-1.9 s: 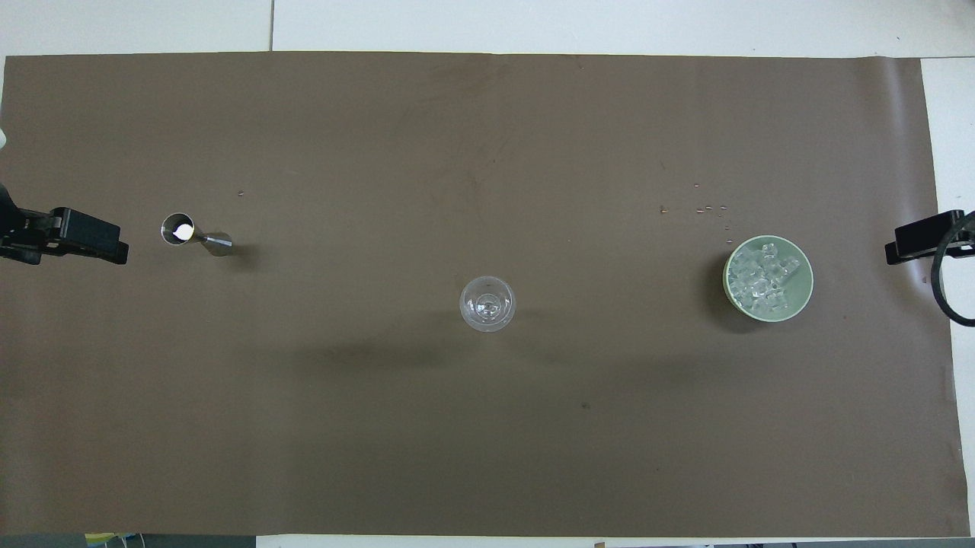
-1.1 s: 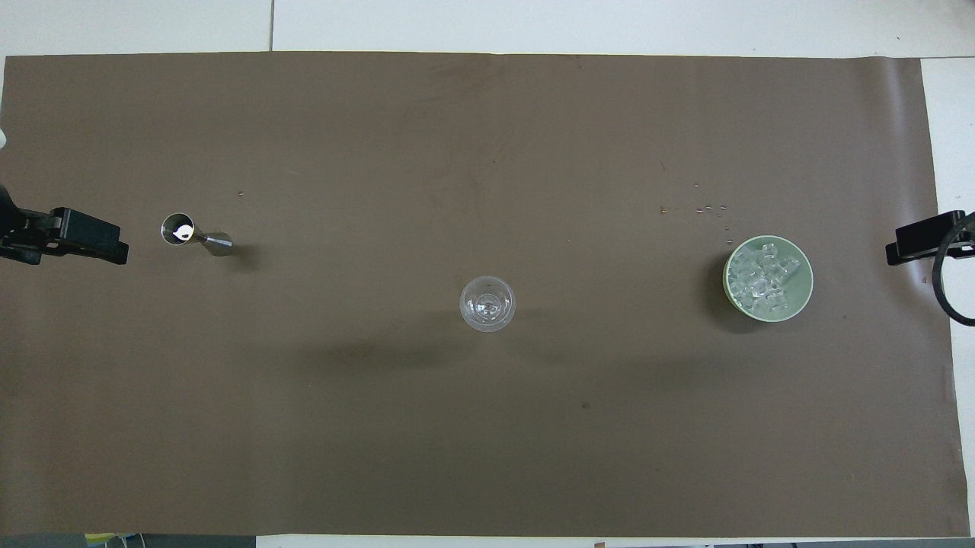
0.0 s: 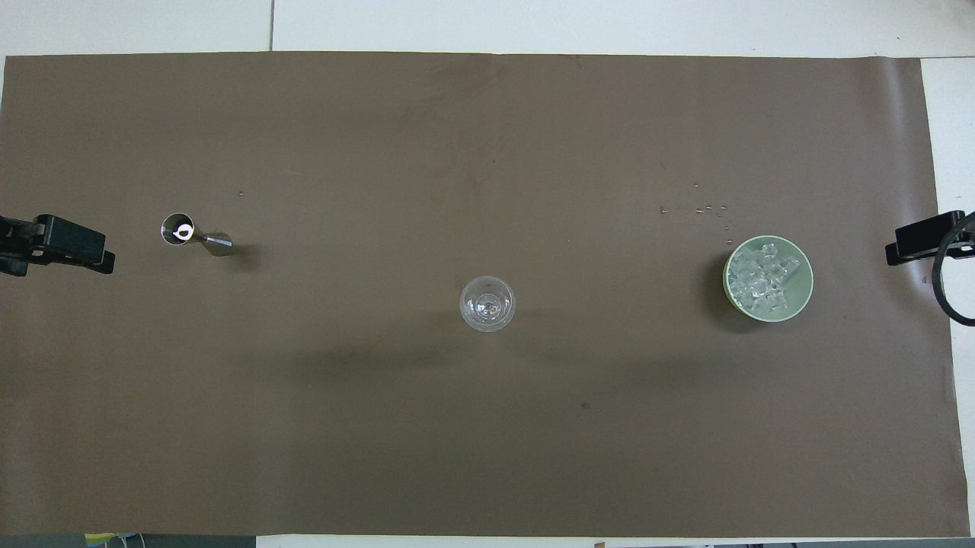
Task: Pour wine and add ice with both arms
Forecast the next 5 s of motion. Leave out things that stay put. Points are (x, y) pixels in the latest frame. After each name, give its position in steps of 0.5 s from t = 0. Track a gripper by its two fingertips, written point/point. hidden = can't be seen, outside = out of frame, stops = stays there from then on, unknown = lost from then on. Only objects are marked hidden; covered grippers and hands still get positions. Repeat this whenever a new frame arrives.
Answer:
robot's left gripper: (104, 263)/(22, 266) (107, 259)/(26, 262) (118, 232)/(38, 234) (152, 168)/(81, 170) (156, 185)/(88, 212) (154, 183)/(114, 242) (122, 153)/(109, 213) (112, 164)/(114, 218) (155, 205)/(156, 258) (176, 220)/(189, 271) (182, 228)/(204, 275)

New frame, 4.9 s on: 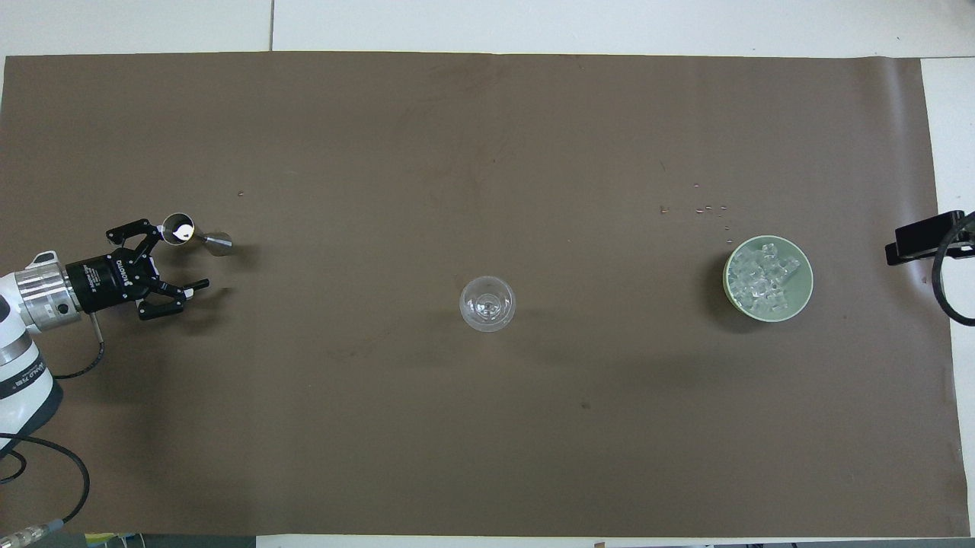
steel jigger: (195, 236) (195, 236) (195, 236) (194, 235) (183, 228) (212, 224) (284, 233) (365, 250) (421, 273) (446, 286) (454, 288)
robot's left gripper: (183, 230)/(204, 277) (188, 219)/(213, 265) (196, 217)/(219, 258) (204, 226)/(210, 236) (187, 220)/(194, 231) (206, 206)/(213, 219) (306, 231)/(311, 246) (366, 244)/(371, 260) (412, 269)/(415, 285) (430, 271)/(431, 287) (430, 273)/(429, 288)
robot's right gripper: outside/(895, 255) outside/(895, 255) outside/(895, 255) outside/(895, 255) outside/(895, 255) outside/(895, 255) outside/(897, 255) (922, 248)/(849, 250) (855, 268)/(793, 272) (817, 274)/(767, 278) (793, 270)/(745, 276)

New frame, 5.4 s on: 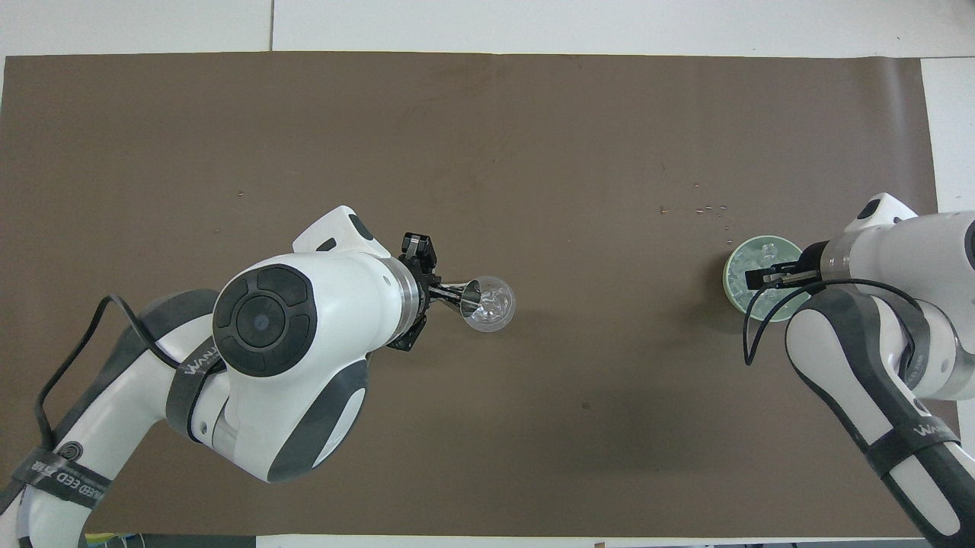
steel jigger: (456, 294) (456, 295) (456, 288) (458, 282) (459, 279) (462, 281) (434, 260) (376, 221) (259, 193) (251, 196) (218, 208)
robot's left gripper: (433, 276)/(430, 291) (432, 274)/(427, 289) (434, 262)/(427, 277) (440, 254)/(431, 268) (445, 255)/(436, 268) (447, 258)/(440, 272) (431, 249)/(428, 265) (367, 210)/(368, 226) (263, 190)/(265, 205) (262, 197)/(264, 210) (218, 201)/(222, 213)
robot's right gripper: (786, 272)/(747, 278) (780, 271)/(745, 277) (780, 280)/(749, 287) (781, 278)/(751, 285) (778, 280)/(748, 287) (775, 284)/(747, 290) (774, 284)/(747, 290) (766, 284)/(741, 290) (765, 284)/(740, 290) stops

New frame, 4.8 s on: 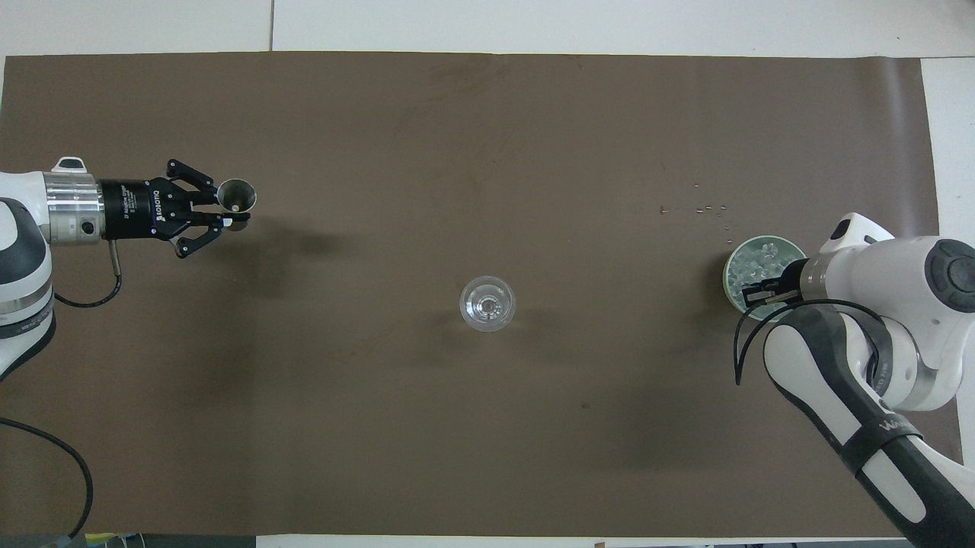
steel jigger: (236, 201) (199, 215) (202, 238) (201, 255) stops
robot's left gripper: (242, 199)/(245, 212) (207, 213)/(211, 224) (212, 235)/(218, 245) (211, 244)/(218, 257) (190, 231)/(214, 272) (167, 236)/(191, 287) (162, 248)/(159, 303) (113, 194)/(86, 251) (157, 188)/(100, 224) (194, 232)/(121, 243) (157, 238)/(79, 244)
robot's right gripper: (759, 287)/(745, 290) (759, 286)/(745, 289) (766, 272)/(752, 275) (763, 253)/(748, 257) (650, 240)/(631, 241) (539, 264)/(520, 265) (493, 289)/(474, 290) (490, 295)/(472, 296) (493, 299)/(475, 300) (497, 300)/(472, 301) (525, 289)/(497, 289)

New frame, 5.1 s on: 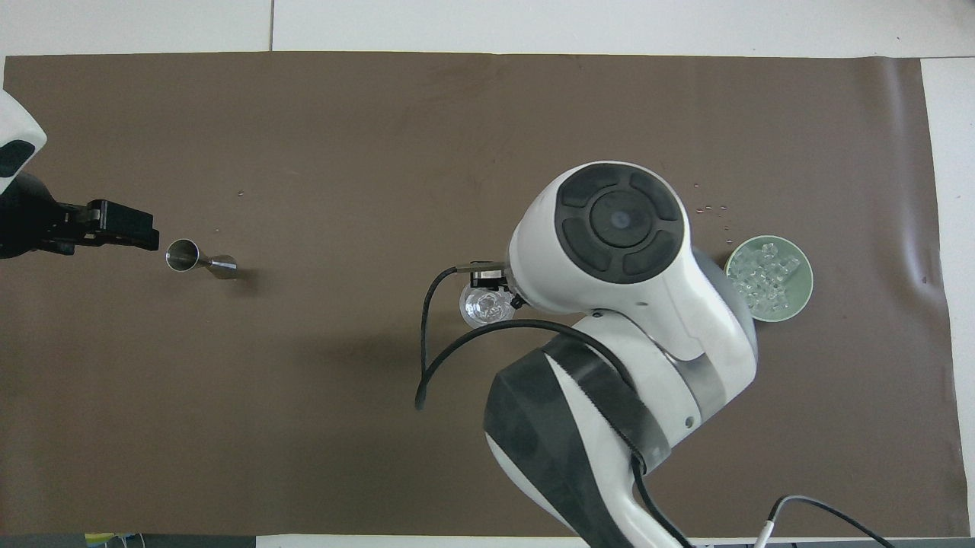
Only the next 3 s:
robot's left gripper: (151, 239)/(72, 244) (137, 256)/(57, 261) (123, 258)/(44, 265) (116, 256)/(36, 263) stops
robot's right gripper: (534, 284)/(507, 284) (694, 250)/(626, 240) (906, 265)/(822, 253) outside/(917, 266) outside/(931, 271) outside/(928, 266) outside/(931, 264)

